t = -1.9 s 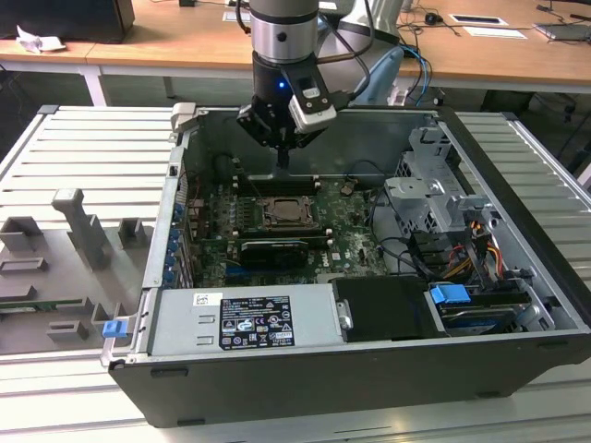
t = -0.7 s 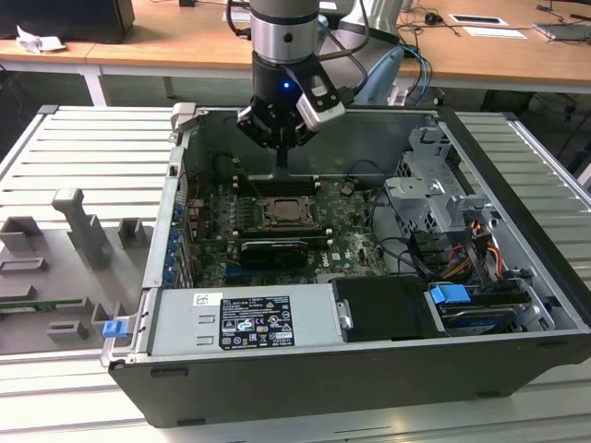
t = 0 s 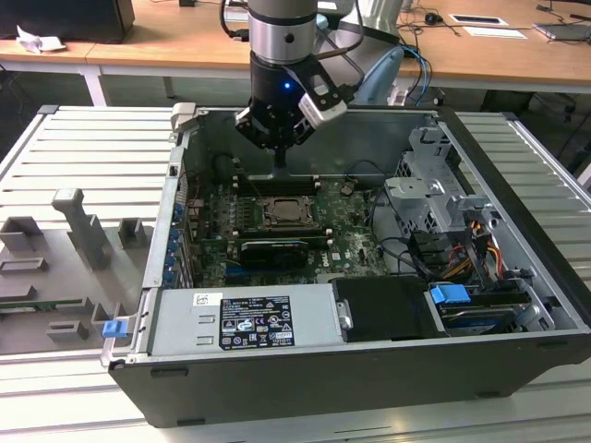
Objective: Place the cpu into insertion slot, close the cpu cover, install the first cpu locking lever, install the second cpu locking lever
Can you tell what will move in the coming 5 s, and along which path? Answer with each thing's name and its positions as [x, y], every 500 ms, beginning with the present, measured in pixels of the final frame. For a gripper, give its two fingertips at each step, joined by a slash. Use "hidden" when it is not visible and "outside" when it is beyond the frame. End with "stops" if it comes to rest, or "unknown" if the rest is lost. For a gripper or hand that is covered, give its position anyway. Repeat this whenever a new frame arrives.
gripper: [279, 169]/[279, 169] [276, 171]/[276, 171] [271, 173]/[270, 173] [266, 173]/[266, 173] [261, 174]/[260, 174] [249, 179]/[249, 179] [244, 181]/[244, 181] [239, 183]/[238, 183] stops

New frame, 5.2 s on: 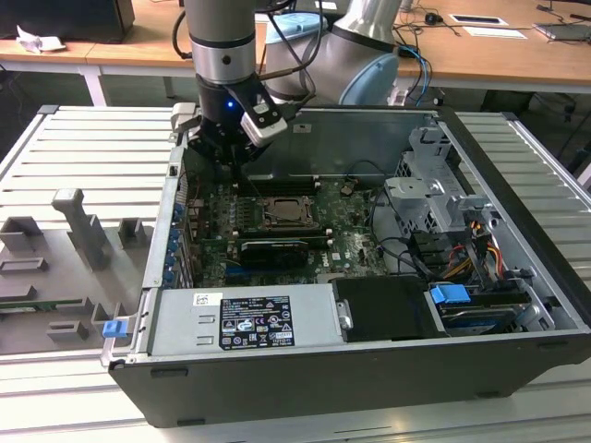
metal CPU locking lever: [252, 184] [252, 184] [252, 184] [252, 184] [252, 184] [255, 183] [260, 182] [269, 185] [279, 187] stops
gripper: [237, 185]/[237, 185] [237, 182]/[236, 183] [236, 181]/[236, 181] [236, 181]/[236, 181] [238, 181]/[238, 181] [246, 181]/[246, 181] [253, 181]/[252, 181] [261, 181]/[261, 181] [267, 181]/[267, 181] [274, 181]/[274, 181] [276, 181]/[275, 181]

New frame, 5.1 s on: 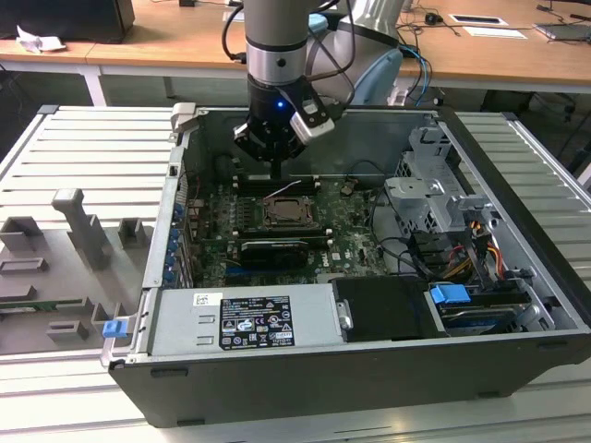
gripper: [275, 180]/[275, 180] [275, 180]/[275, 180] [276, 182]/[276, 182] [277, 185]/[276, 185] [278, 186]/[277, 186] [278, 186]/[278, 186] [279, 186]/[279, 186] [280, 186]/[280, 186] [282, 186]/[282, 187] [288, 188]/[288, 188] [291, 190]/[291, 190]

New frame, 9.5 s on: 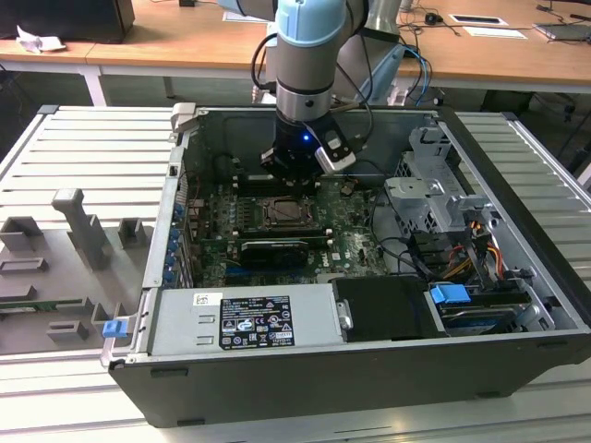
gripper: [297, 197]/[296, 197] [297, 198]/[296, 198] [297, 199]/[297, 199] [297, 201]/[297, 201] [297, 198]/[297, 198] [297, 193]/[296, 193] [295, 188]/[294, 188] [291, 187]/[291, 187] [288, 186]/[287, 186] [286, 182]/[286, 182] [286, 179]/[285, 179]

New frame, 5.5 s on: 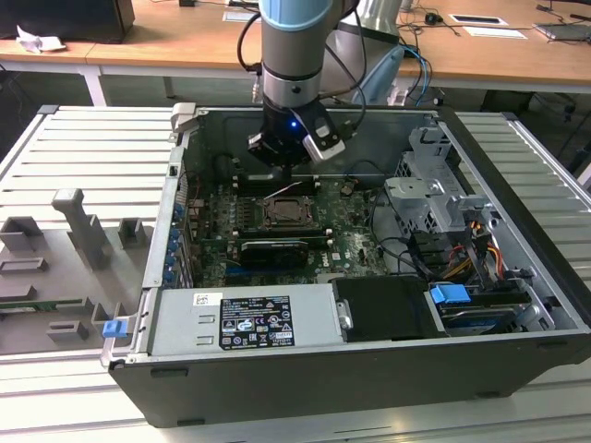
gripper: [286, 181]/[286, 181] [287, 184]/[287, 184] [289, 185]/[289, 185] [291, 186]/[290, 186] [292, 189]/[292, 189] [293, 190]/[293, 190] [294, 191]/[293, 191] [294, 194]/[293, 194] stops

